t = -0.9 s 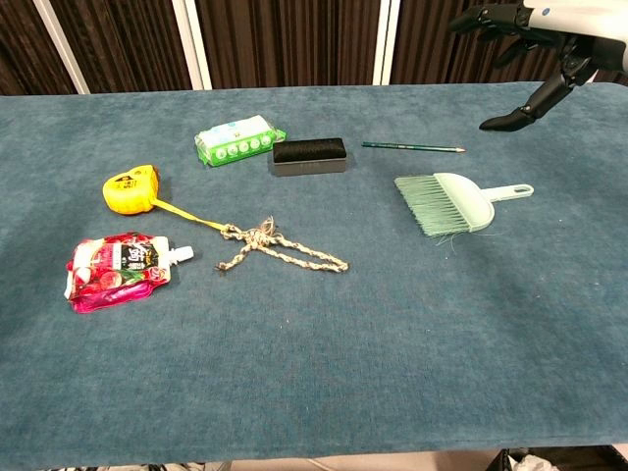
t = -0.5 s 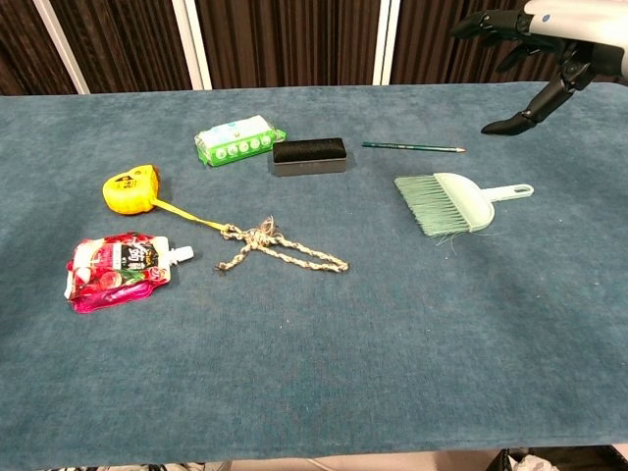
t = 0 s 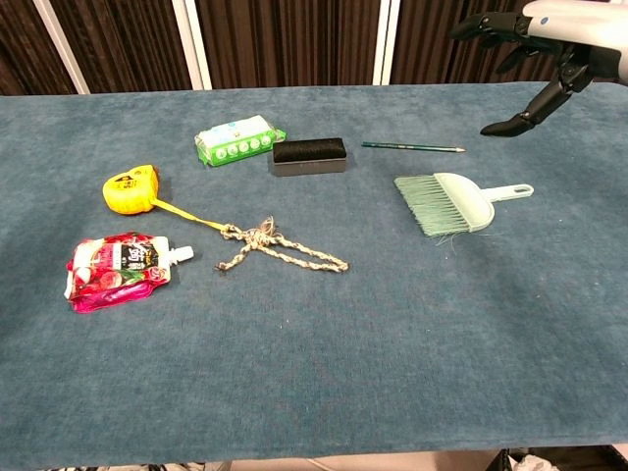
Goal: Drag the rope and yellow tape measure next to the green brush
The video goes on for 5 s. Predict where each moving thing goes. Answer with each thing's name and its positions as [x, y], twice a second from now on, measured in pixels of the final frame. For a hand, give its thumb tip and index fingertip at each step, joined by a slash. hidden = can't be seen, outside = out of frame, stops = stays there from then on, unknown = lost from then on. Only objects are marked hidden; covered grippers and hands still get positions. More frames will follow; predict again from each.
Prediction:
braided beige rope: [275, 247] [275, 247] [275, 247] [275, 247] [275, 247] [275, 247] [275, 247] [275, 246] [280, 236] [312, 196] [397, 171]
yellow tape measure: [132, 191] [132, 191] [132, 191] [132, 191] [132, 191] [132, 191] [132, 191] [132, 191] [135, 193] [148, 200] [228, 212]
five-fingered robot hand: [483, 132]/[498, 72] [482, 166]/[492, 101] [445, 244]/[415, 172] [399, 271]/[375, 234] [366, 278]/[350, 252] [352, 277]/[339, 255] [341, 276]/[336, 262] [336, 269]/[334, 260] [345, 249]/[342, 240] [390, 192]/[387, 183] [475, 148]/[471, 138]

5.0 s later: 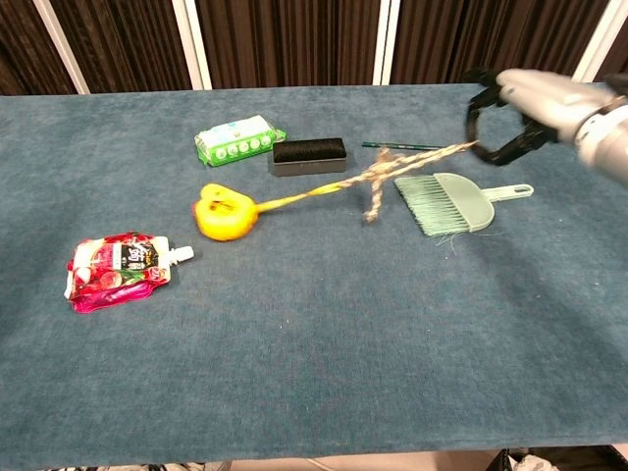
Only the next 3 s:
braided beige rope: [397, 171] [520, 144] hidden hidden [604, 128] [524, 186] [503, 200]
yellow tape measure: [228, 212] [346, 221] [480, 230] [563, 231] [587, 230] stops
light green hand brush: [452, 202] [452, 202] [467, 192] [481, 189] [487, 189] stops
five-fingered robot hand: [475, 148]/[471, 138] [601, 107]/[596, 97] outside outside outside [623, 114]/[626, 54] outside

